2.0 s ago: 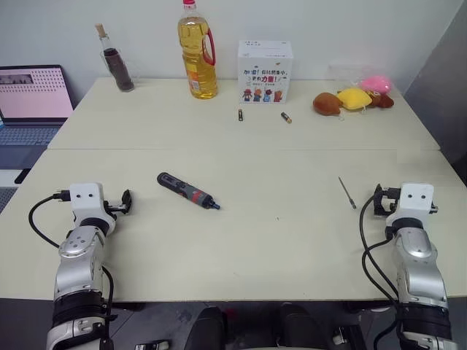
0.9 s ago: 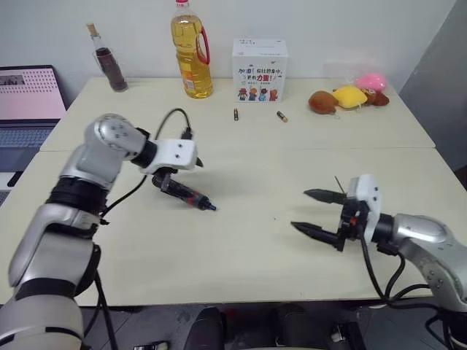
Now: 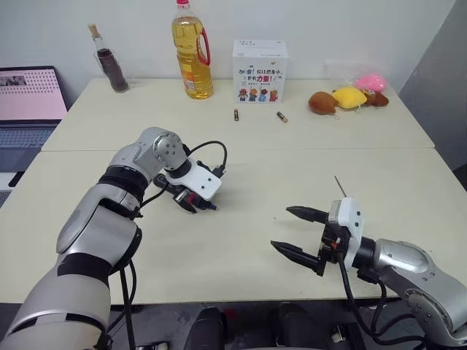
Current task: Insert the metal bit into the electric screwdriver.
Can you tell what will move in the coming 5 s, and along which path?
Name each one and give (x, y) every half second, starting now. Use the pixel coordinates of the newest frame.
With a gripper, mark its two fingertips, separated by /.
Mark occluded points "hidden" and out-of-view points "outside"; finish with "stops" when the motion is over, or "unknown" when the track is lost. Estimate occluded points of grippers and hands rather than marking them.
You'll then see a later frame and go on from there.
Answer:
black electric screwdriver: (186, 191) (186, 191) (207, 184) (237, 170) (250, 167) (251, 168) (251, 168) (249, 170) stops
thin metal bit: (347, 192) (347, 192) (347, 192) hidden hidden hidden (347, 192) (346, 193) (344, 194) (322, 167) (273, 98)
left gripper: (196, 213)/(206, 190) (198, 209)/(205, 195) (223, 194)/(226, 182) (251, 162)/(241, 152) (261, 152)/(246, 143) (263, 153)/(247, 144) (263, 155)/(247, 146) (261, 157)/(246, 148) stops
right gripper: (271, 241)/(285, 209) (269, 239)/(283, 203) (268, 238)/(283, 202) (275, 197)/(297, 167) (285, 181)/(307, 158) (311, 187)/(323, 174) (334, 191)/(338, 187) (337, 189)/(340, 185) (339, 192)/(342, 188) (318, 166)/(321, 162) (270, 98)/(273, 93)

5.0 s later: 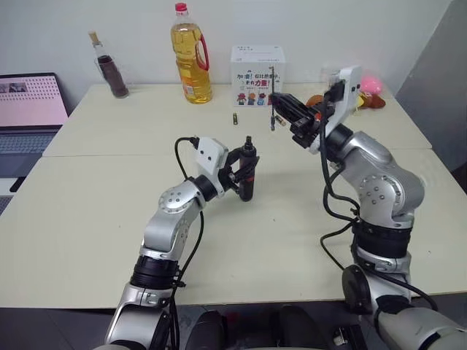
black electric screwdriver: (247, 171) (246, 170) (245, 170) (244, 169) (247, 168) (247, 167) (235, 154) (237, 154) (237, 154) (237, 154) (243, 155)
thin metal bit: (273, 98) (264, 98) (255, 101) (247, 104) (250, 102) (247, 101) (257, 82) (262, 80) (260, 87) (258, 90) (248, 89)
left gripper: (259, 156)/(244, 147) (258, 156)/(243, 146) (257, 155)/(241, 146) (255, 154)/(240, 146) (257, 153)/(242, 144) (258, 151)/(242, 144) (244, 137)/(227, 131) (247, 138)/(229, 132) (247, 138)/(230, 132) (247, 138)/(230, 132) (252, 141)/(236, 134)
right gripper: (270, 98)/(273, 93) (262, 98)/(265, 93) (253, 103)/(257, 98) (244, 106)/(248, 102) (247, 104)/(251, 100) (245, 97)/(250, 93) (255, 77)/(259, 75) (260, 76)/(264, 74) (259, 82)/(263, 80) (256, 84)/(260, 82) (246, 83)/(250, 81)

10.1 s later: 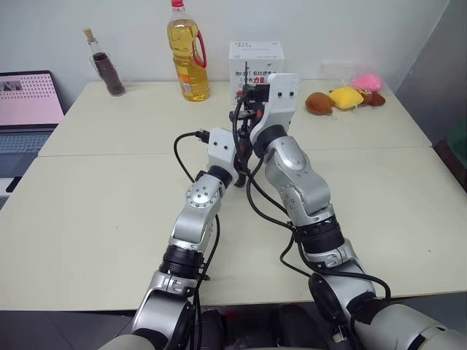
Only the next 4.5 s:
black electric screwdriver: (242, 155) (242, 155) (241, 155) (241, 156) (241, 157) (240, 155) (226, 156) (188, 176) (203, 179) (204, 181)
thin metal bit: (245, 93) (245, 96) (244, 100) (245, 102) (245, 103) (245, 102) (239, 106) (229, 141) (247, 161) (251, 168)
left gripper: (252, 140)/(236, 133) (252, 140)/(236, 133) (251, 141)/(235, 134) (250, 142)/(235, 135) (251, 142)/(235, 135) (251, 140)/(234, 134) (240, 142)/(225, 135) (209, 172)/(205, 156) (228, 182)/(221, 165) (231, 184)/(224, 160)
right gripper: (244, 87)/(248, 85) (243, 90)/(247, 88) (243, 96)/(247, 94) (242, 98)/(248, 96) (242, 101)/(251, 98) (248, 100)/(271, 95) (281, 96)/(308, 90) (288, 178)/(308, 154) (287, 199)/(304, 170) (287, 207)/(302, 176)

